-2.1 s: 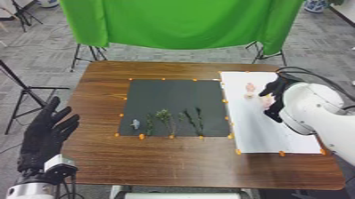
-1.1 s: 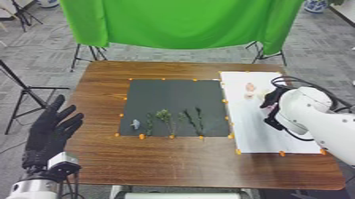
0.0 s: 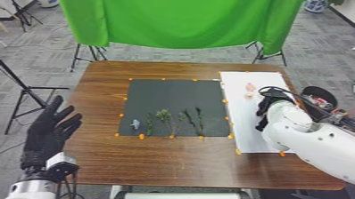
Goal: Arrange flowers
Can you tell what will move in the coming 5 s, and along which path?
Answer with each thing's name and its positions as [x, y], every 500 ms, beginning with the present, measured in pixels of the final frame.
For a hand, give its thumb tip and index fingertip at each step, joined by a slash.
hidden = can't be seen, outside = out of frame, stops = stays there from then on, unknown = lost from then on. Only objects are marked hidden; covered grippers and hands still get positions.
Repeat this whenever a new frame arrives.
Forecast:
small pink flower: hidden [206, 85] [182, 90] [140, 98] [146, 102] [145, 105] hidden hidden [146, 111] stops
left robot hand: [59, 98]/[72, 108] [45, 101]/[59, 111] [43, 98]/[57, 109] [48, 90]/[62, 101] [51, 82]/[65, 93] [50, 80]/[64, 92] [52, 82]/[65, 93] [49, 85]/[63, 96] [50, 83]/[64, 95] [47, 83]/[61, 96] [36, 95]/[51, 106]
right robot hand: [266, 109]/[258, 114] [231, 93]/[225, 96] [187, 90]/[182, 93] [145, 99]/[141, 102] [151, 103]/[147, 106] [149, 105]/[145, 108] [150, 107]/[146, 109] [150, 108]/[145, 110] [150, 109]/[143, 110] [151, 109]/[141, 106] [142, 103]/[127, 106]

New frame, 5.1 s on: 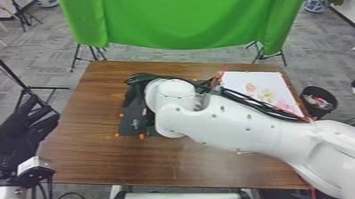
left robot hand: [34, 97]/[49, 108] [30, 94]/[46, 106] [26, 91]/[43, 103] [29, 90]/[47, 102] [36, 89]/[53, 101] [40, 90]/[56, 101] [39, 92]/[55, 103] [38, 96]/[53, 107] [39, 92]/[55, 104] [41, 89]/[56, 101] [43, 88]/[58, 100]
right robot hand: [140, 102]/[124, 106] [198, 97]/[183, 97] [256, 93]/[242, 88] [278, 99]/[266, 96] [285, 106]/[274, 107] [286, 110]/[278, 112] [273, 99]/[266, 102] [251, 82]/[243, 82] [210, 91]/[202, 91] [169, 100]/[161, 101] [166, 104]/[159, 104]

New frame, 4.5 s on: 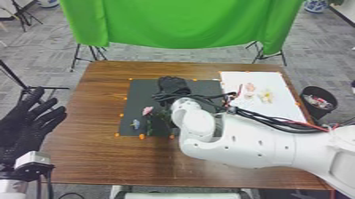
left robot hand: [41, 89]/[56, 101] [43, 88]/[58, 100] [45, 86]/[60, 99] [47, 87]/[61, 99] [48, 88]/[62, 99] [48, 91]/[63, 103] [49, 95]/[63, 107] [50, 98]/[64, 109] [53, 96]/[67, 108] stops
right robot hand: [169, 100]/[161, 101] [166, 104]/[159, 104] [164, 109]/[156, 108] [164, 110]/[157, 109] [164, 110]/[154, 109] [171, 103]/[160, 103] [180, 94]/[169, 96] [210, 81]/[199, 83] [259, 79]/[248, 78] [261, 89]/[251, 89] [256, 96]/[246, 97]

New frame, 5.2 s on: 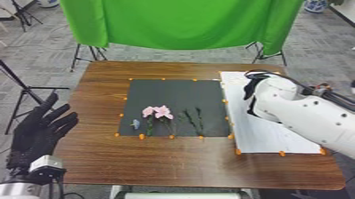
right robot hand: [254, 97]/[245, 99] [250, 99]/[242, 103] [252, 98]/[246, 102] [241, 86]/[235, 87] [201, 96]/[195, 97] [185, 106]/[179, 108] [179, 111]/[173, 111] [177, 112]/[171, 112] [178, 113]/[171, 112] [179, 112]/[170, 110] [186, 109]/[176, 107]

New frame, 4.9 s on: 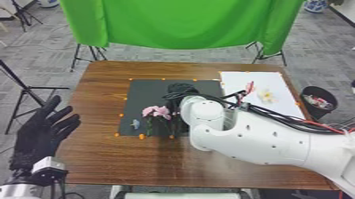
white flower with yellow centre: [266, 96] [266, 96] [266, 96] [266, 96] [266, 96] [266, 96] [262, 96] [232, 92] [200, 90] [188, 102] [190, 105]
left robot hand: [58, 98]/[71, 108] [60, 98]/[73, 109] [62, 98]/[75, 109] [64, 97]/[76, 108] [65, 97]/[77, 108] [67, 96]/[79, 107] [67, 98]/[79, 109] [66, 99]/[78, 109] [65, 99]/[78, 110] [64, 97]/[77, 108] [66, 95]/[78, 106]
right robot hand: [179, 111]/[169, 109] [217, 101]/[206, 99] [255, 91]/[243, 89] [273, 92]/[262, 91] [274, 98]/[264, 99] [269, 99]/[259, 103] [265, 98]/[257, 102] [237, 93]/[229, 95] [206, 90]/[199, 91] [194, 100]/[187, 103] [196, 103]/[188, 105]

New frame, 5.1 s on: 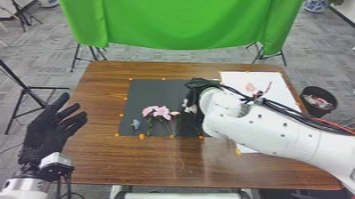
round peach flower: [250, 87] [250, 87] hidden hidden hidden hidden hidden hidden hidden [214, 103] [209, 117]
left robot hand: [67, 95]/[78, 106] [67, 95]/[79, 106] [66, 97]/[78, 109] [66, 97]/[79, 108] [68, 95]/[80, 106] [70, 93]/[82, 104] [72, 92]/[84, 102] [72, 92]/[84, 102] [73, 94]/[85, 105] [73, 97]/[84, 108] [73, 98]/[85, 108]
right robot hand: [196, 104]/[188, 106] [196, 104]/[187, 105] [207, 92]/[196, 93] [224, 88]/[212, 90] [244, 90]/[233, 93] [255, 90]/[245, 93] [254, 90]/[246, 93] [254, 92]/[247, 97] [245, 95]/[240, 100] [223, 102]/[218, 106] [213, 117]/[208, 121]

